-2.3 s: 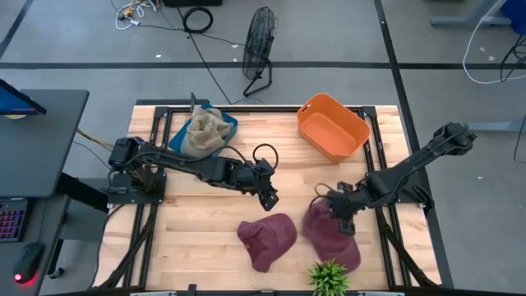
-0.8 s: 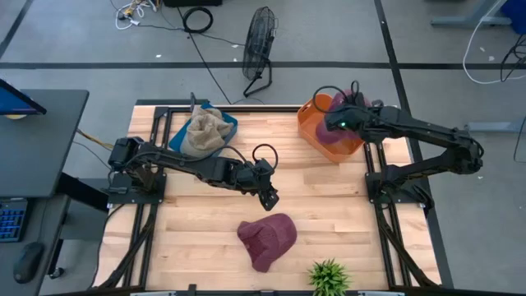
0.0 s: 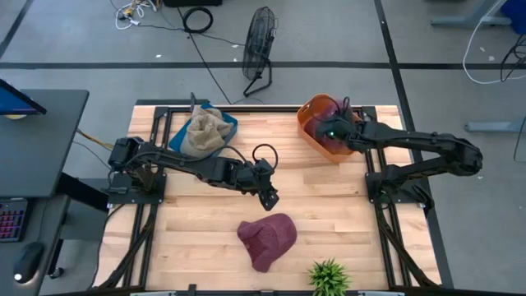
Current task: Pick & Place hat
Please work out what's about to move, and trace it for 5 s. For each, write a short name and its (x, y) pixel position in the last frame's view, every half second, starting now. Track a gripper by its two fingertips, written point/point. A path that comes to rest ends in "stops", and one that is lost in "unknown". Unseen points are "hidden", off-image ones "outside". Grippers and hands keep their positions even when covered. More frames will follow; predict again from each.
maroon cap: (267, 240) (267, 240) (267, 240) (267, 240) (267, 241) (268, 242) (281, 218) (296, 175) stops
robot's left gripper: (272, 184)/(277, 191) (272, 184)/(277, 191) (272, 194)/(276, 202) (259, 214)/(257, 225) (267, 218)/(264, 233) (264, 226)/(262, 235) (271, 206)/(271, 207) (283, 172)/(283, 172) stops
robot's right gripper: (329, 123)/(330, 123) (330, 145)/(332, 145) (327, 140)/(334, 137) (308, 149)/(313, 143) (301, 163)/(305, 155) (300, 166)/(304, 158) (297, 175)/(300, 166) (288, 180)/(290, 169) (292, 175)/(292, 164) (291, 172)/(292, 162) (296, 173)/(298, 163)

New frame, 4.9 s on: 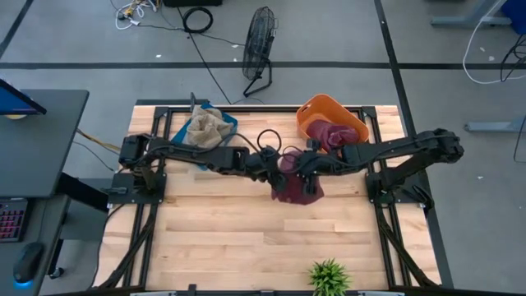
maroon cap: (298, 178) (298, 178) (299, 180) (303, 180) (320, 162) (332, 137) (333, 135) stops
robot's left gripper: (283, 175)/(284, 176) (285, 172)/(286, 172) (287, 171)/(288, 172) (284, 169)/(291, 175) (281, 161)/(289, 168) stops
robot's right gripper: (295, 173)/(297, 163) (303, 175)/(304, 166) (304, 170)/(305, 169) (309, 172)/(310, 171) (324, 154)/(324, 154) (335, 121)/(335, 121) (334, 121)/(333, 120) (340, 127)/(339, 125) (342, 125)/(339, 117) (325, 136)/(325, 135) (336, 151)/(336, 151)

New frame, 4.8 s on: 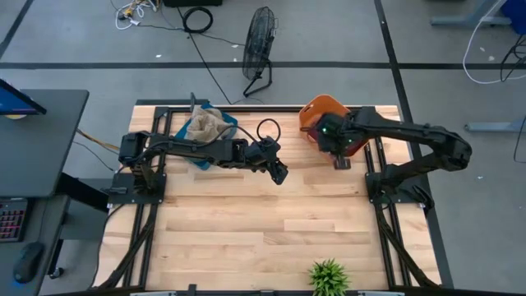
robot's left gripper: (280, 160)/(287, 167) (280, 160)/(287, 167) (280, 159)/(287, 167) (256, 146)/(261, 156) (243, 146)/(247, 158) (245, 160)/(246, 170) (239, 159)/(240, 169) (225, 160)/(225, 170) (219, 159)/(220, 169) (217, 160)/(218, 169) (212, 156)/(213, 165)
robot's right gripper: (331, 150)/(331, 150) (342, 145)/(342, 145) (341, 151)/(341, 149) (332, 137)/(332, 136) (347, 136)/(347, 136) (344, 147)/(344, 146) (359, 148)/(359, 148) (354, 152)/(354, 152) (345, 160)/(345, 160) (342, 166)/(342, 166) (351, 164)/(351, 164)

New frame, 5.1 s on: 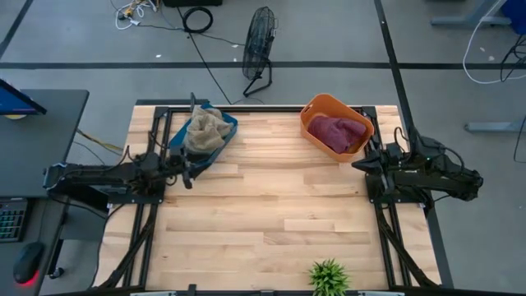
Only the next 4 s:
robot's right gripper: (351, 165)/(351, 165) (343, 165)/(343, 165) (332, 170)/(332, 170) (328, 167)/(328, 166) stops

